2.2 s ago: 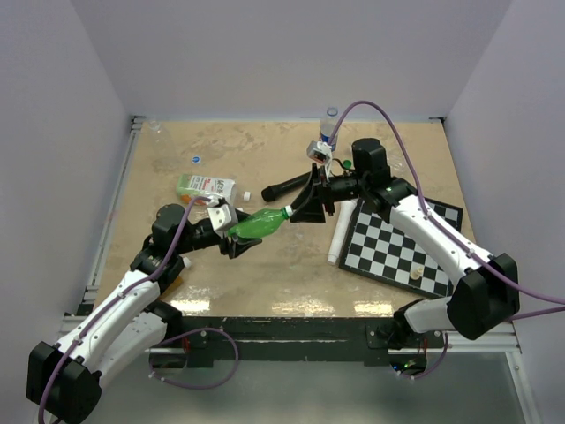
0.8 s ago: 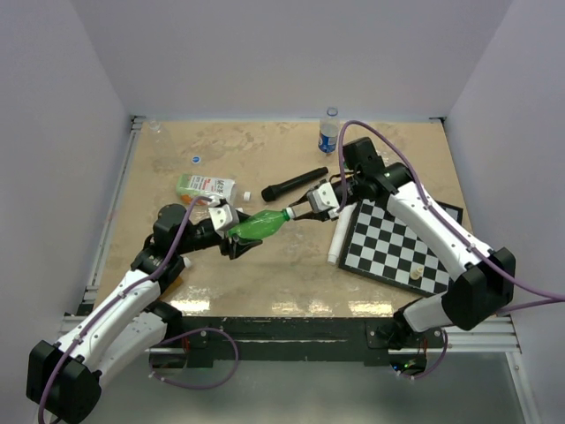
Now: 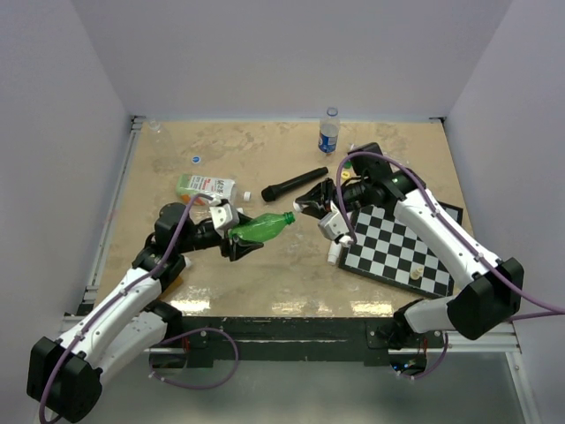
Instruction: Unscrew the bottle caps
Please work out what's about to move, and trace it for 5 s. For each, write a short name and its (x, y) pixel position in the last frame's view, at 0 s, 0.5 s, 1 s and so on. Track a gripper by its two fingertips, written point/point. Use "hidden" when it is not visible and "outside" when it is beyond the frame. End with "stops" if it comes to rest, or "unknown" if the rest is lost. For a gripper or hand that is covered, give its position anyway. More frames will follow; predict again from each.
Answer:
green plastic bottle: (261, 228) (265, 231) (266, 231) (263, 228) (256, 223) (251, 220) (251, 220) (251, 220) (252, 222) (254, 225) (256, 227)
white bottle cap: (298, 206) (304, 203) (309, 201) (311, 198) hidden hidden hidden hidden (354, 184) hidden hidden
robot's left gripper: (256, 222)/(263, 243) (261, 230)/(265, 249) (262, 230)/(265, 248) (258, 224)/(263, 243) (247, 217)/(255, 237) (246, 215)/(255, 235) (246, 216)/(255, 236) (246, 216)/(255, 236) (247, 217)/(255, 237) (250, 220)/(258, 241) (254, 224)/(260, 244)
robot's right gripper: (301, 209)/(297, 202) (309, 206)/(305, 200) (313, 204)/(309, 197) (317, 196)/(315, 188) (341, 174)/(344, 168) (352, 175)/(357, 171) (352, 182)/(357, 178) (350, 185)/(358, 178) (357, 158)/(366, 148) (327, 203)/(326, 173) (297, 242)/(283, 213)

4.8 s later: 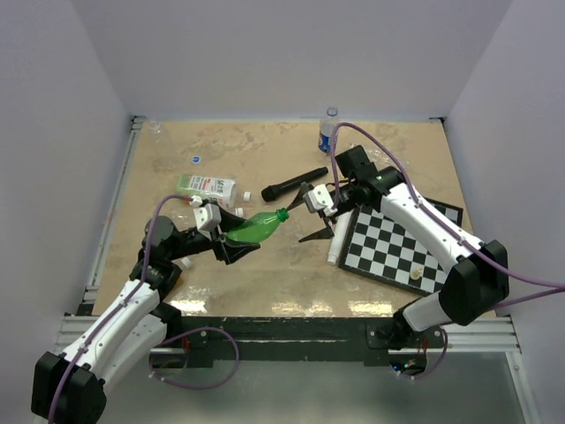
green plastic bottle: (256, 227) (256, 228) (257, 230) (258, 231) (260, 230) (292, 208) (351, 171) (368, 161) stops
robot's left gripper: (253, 223)/(259, 243) (255, 225)/(260, 245) (255, 224)/(260, 245) (255, 225)/(261, 245) (254, 227)/(260, 246) (226, 202)/(247, 229) stops
robot's right gripper: (300, 240)/(287, 210) (285, 245)/(271, 215) (273, 243)/(259, 216) (270, 244)/(256, 218) (266, 241)/(255, 223) (317, 184)/(318, 166) (375, 161)/(382, 146) (371, 167)/(378, 154) stops

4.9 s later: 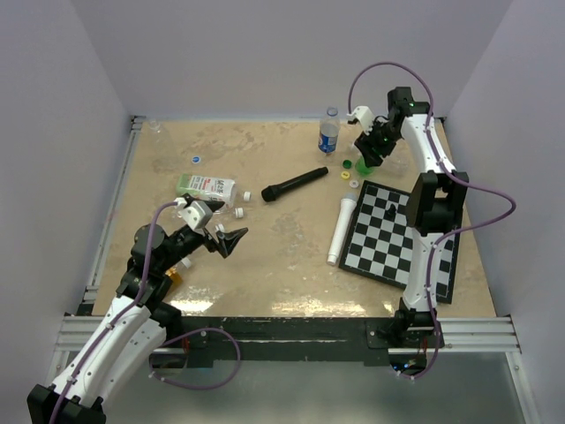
green plastic bottle: (366, 161) (366, 163) (366, 164) (366, 164) (345, 171) (296, 234) (292, 238) stops
robot's left gripper: (224, 203)/(246, 227) (224, 203)/(246, 227) (224, 203)/(247, 227) (225, 203)/(247, 227) (233, 206)/(251, 232) (264, 221)/(274, 253) (277, 227)/(286, 259) (287, 235)/(290, 242) stops
robot's right gripper: (368, 165)/(376, 151) (367, 168)/(376, 153) (366, 165)/(375, 152) (366, 168)/(374, 154) (345, 180)/(348, 161) (305, 239)/(298, 221) (299, 243)/(291, 225) (297, 242)/(289, 225) (302, 233)/(292, 210) (293, 241)/(281, 219) (290, 238)/(283, 225)

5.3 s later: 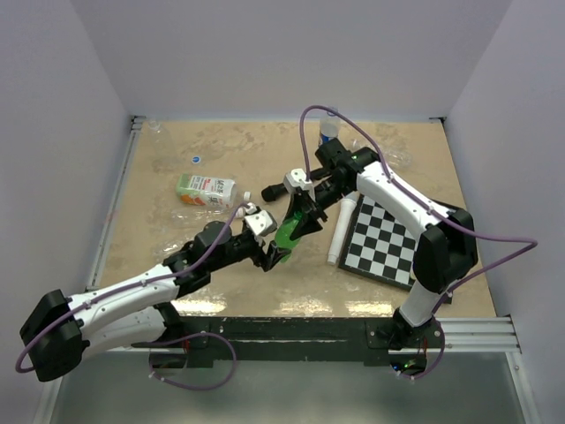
green plastic bottle: (290, 233) (340, 179) (354, 155) (363, 155) (365, 158) stops
robot's left gripper: (276, 228)/(290, 249) (245, 205)/(268, 231) (238, 209)/(261, 236) (238, 209)/(260, 236) (238, 209)/(261, 236) (239, 209)/(261, 236) (239, 209)/(261, 236) (238, 209)/(261, 236) (215, 183)/(245, 200) (193, 175)/(225, 187) (193, 179)/(225, 192)
robot's right gripper: (291, 235)/(285, 224) (339, 178)/(342, 166) (353, 153)/(360, 144) (362, 151)/(370, 143) (363, 156)/(370, 148) (361, 157)/(373, 145) (359, 158)/(374, 143) (365, 138)/(382, 120) (391, 126)/(418, 101) (383, 156)/(409, 131) (393, 155)/(428, 137)

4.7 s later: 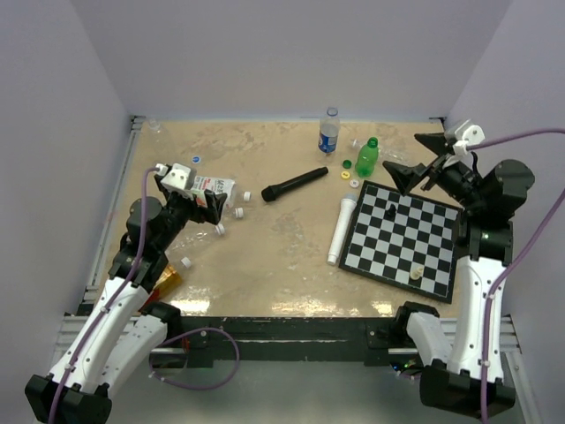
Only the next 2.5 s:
robot's right gripper: (386, 160)/(416, 134) (397, 150)/(433, 136) (400, 146)/(436, 135) stops

